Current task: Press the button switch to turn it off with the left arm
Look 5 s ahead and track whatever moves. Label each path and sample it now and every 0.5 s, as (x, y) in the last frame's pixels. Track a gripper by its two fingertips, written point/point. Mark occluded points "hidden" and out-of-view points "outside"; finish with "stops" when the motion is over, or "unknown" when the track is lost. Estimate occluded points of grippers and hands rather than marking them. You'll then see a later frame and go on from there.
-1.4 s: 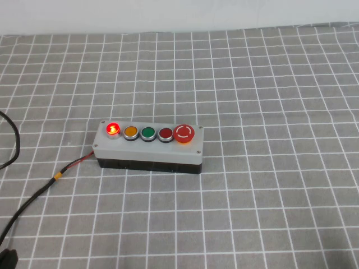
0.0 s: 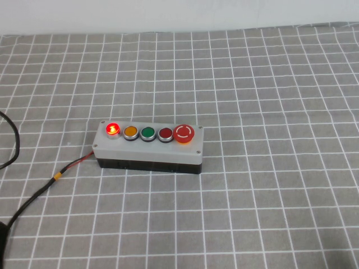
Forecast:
robot's left gripper: outside (20, 210)/(20, 210) (69, 133)/(69, 133) (114, 119)/(114, 119) (115, 127)/(115, 127) (118, 129)/(118, 129) (100, 86)/(100, 86) (19, 135)/(19, 135) outside outside outside

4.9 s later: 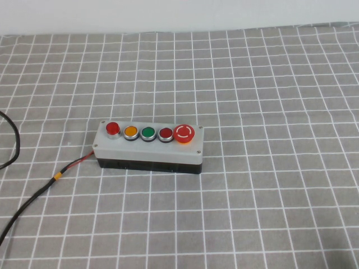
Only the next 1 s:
robot's left gripper: outside (2, 261)/(2, 261) (1, 261)/(1, 261)

